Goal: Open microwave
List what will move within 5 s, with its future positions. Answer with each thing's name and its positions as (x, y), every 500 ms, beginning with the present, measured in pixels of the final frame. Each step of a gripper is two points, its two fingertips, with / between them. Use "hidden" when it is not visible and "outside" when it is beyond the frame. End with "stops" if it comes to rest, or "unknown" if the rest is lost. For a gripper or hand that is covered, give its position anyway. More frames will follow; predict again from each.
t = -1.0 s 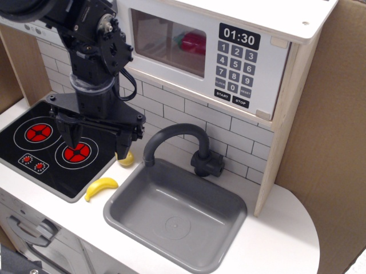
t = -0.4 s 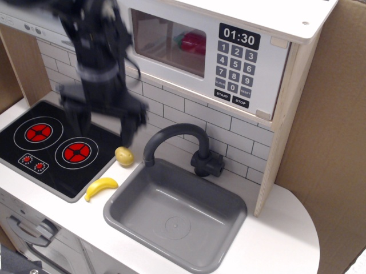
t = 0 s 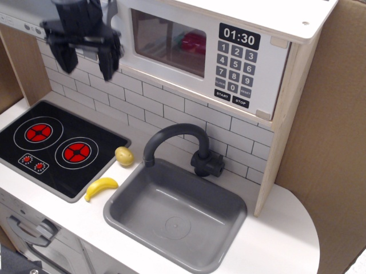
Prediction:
white microwave door: (193, 51) (193, 52) (191, 53) (189, 55) (188, 56) (180, 62) (173, 67) (173, 67) (170, 72) (170, 99) (170, 126)
black robot gripper: (68, 73)/(108, 81) (69, 46)/(104, 50) (75, 47)/(102, 51) (81, 48)/(101, 51) (87, 49)/(99, 51) outside outside outside (70, 46)/(110, 49) (89, 73)/(134, 76) (108, 100)/(157, 104)

